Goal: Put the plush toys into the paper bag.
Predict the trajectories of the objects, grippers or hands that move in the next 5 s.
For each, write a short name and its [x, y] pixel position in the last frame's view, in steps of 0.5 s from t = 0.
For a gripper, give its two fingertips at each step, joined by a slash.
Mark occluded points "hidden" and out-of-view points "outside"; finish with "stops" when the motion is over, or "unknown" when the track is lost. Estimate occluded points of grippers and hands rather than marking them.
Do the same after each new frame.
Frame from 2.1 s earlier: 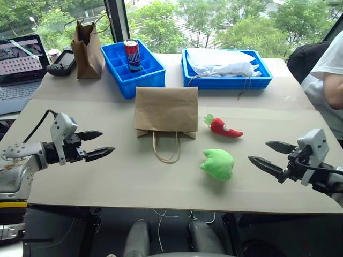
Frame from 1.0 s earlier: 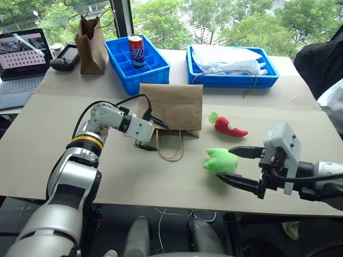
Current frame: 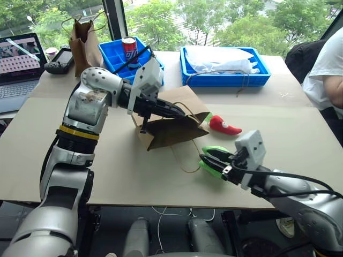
green plush toy: [217, 161] [219, 161] [219, 161] [219, 161] [219, 161] [221, 155] [194, 131] [173, 122] [168, 122] stops
left gripper: [185, 114]/[184, 116] [188, 112]/[188, 114] [175, 80]/[175, 81] [176, 87]/[175, 89] [183, 90]/[182, 92] [183, 93]/[182, 95] [190, 92]/[189, 94] [194, 92]/[194, 93] [191, 91]/[191, 92] stops
right gripper: [206, 150]/[199, 155] [180, 140]/[179, 142] [176, 142]/[175, 145] [187, 135]/[182, 139] [230, 149]/[217, 164] [224, 155]/[222, 159] [198, 132]/[197, 134] [182, 118]/[178, 121] [215, 113]/[200, 121] [246, 124]/[231, 132] [228, 129]/[225, 132]

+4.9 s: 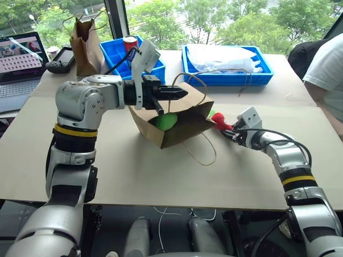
brown paper bag: [171, 115] [172, 116] [173, 115] [173, 114] [175, 115] [174, 116] [170, 110] [196, 132] [186, 115] [180, 121] [183, 123]
red chili plush toy: [221, 121] [237, 125] [193, 128] [186, 116] [194, 117] [193, 117] [188, 110] hidden [196, 96] hidden hidden
left gripper: [188, 92]/[188, 94] [195, 94]/[194, 95] [195, 92]/[195, 94] [193, 89]/[193, 91] [195, 90]/[194, 92] [195, 90]/[194, 92] [191, 88]/[190, 89] [183, 77]/[182, 79] [188, 72]/[188, 74] [179, 84]/[183, 89] [145, 73]/[152, 89]
right gripper: [223, 128]/[220, 131] [247, 134]/[245, 137] [203, 138]/[200, 140] [197, 114]/[186, 126] [215, 131]/[203, 138] [203, 155]/[205, 160] [210, 119]/[211, 123] [197, 56]/[197, 59] [199, 60]/[199, 63] [204, 91]/[205, 94] [222, 117]/[208, 130]

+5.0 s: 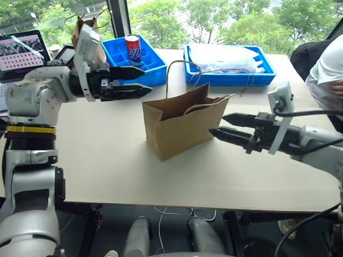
brown paper bag: [183, 123] [184, 123] [184, 121] [181, 117] [187, 117] [184, 117] [181, 116] [177, 115] [180, 119] [184, 125] [188, 130]
left gripper: [145, 73]/[152, 89] [135, 107]/[141, 124] [146, 105]/[155, 123] [133, 100]/[140, 117] [127, 92]/[135, 105] [150, 101]/[155, 113] [155, 106]/[160, 119] [161, 110]/[164, 126] [166, 115]/[168, 128] [167, 115]/[168, 124] [168, 116]/[169, 119]
right gripper: [222, 117]/[208, 130] [223, 134]/[213, 147] [180, 128]/[178, 130] [180, 127]/[178, 128] [180, 130]/[178, 132] [179, 129]/[178, 131] [178, 123]/[176, 124] [177, 116]/[175, 118] [192, 123]/[191, 125] [222, 138]/[220, 140] [251, 153]/[249, 154]

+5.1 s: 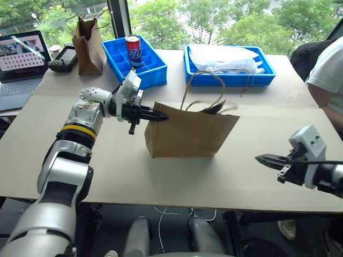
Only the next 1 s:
brown paper bag: [189, 131] [191, 139] [192, 147]
left gripper: [168, 116]/[169, 118] [165, 122]/[165, 131] [162, 122]/[161, 140]
right gripper: [257, 156]/[255, 157] [265, 151]/[263, 153] [265, 148]/[263, 150]

